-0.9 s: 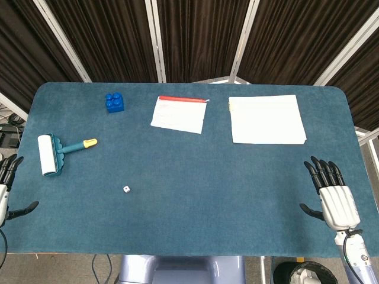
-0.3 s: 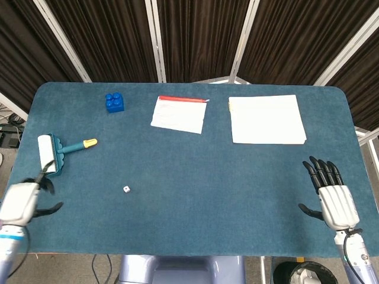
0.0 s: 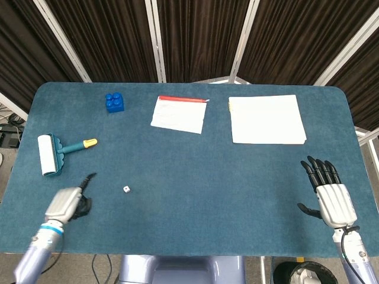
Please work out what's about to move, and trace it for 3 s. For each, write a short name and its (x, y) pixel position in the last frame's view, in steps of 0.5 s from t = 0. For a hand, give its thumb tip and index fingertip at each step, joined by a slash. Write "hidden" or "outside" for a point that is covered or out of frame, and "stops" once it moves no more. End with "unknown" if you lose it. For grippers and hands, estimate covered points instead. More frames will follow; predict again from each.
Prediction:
left hand: (89, 199)/(96, 173) (109, 206)/(117, 183) (117, 210)/(126, 188) (117, 212)/(126, 189) (115, 214)/(123, 191) (103, 213)/(109, 188) (81, 198)/(76, 162)

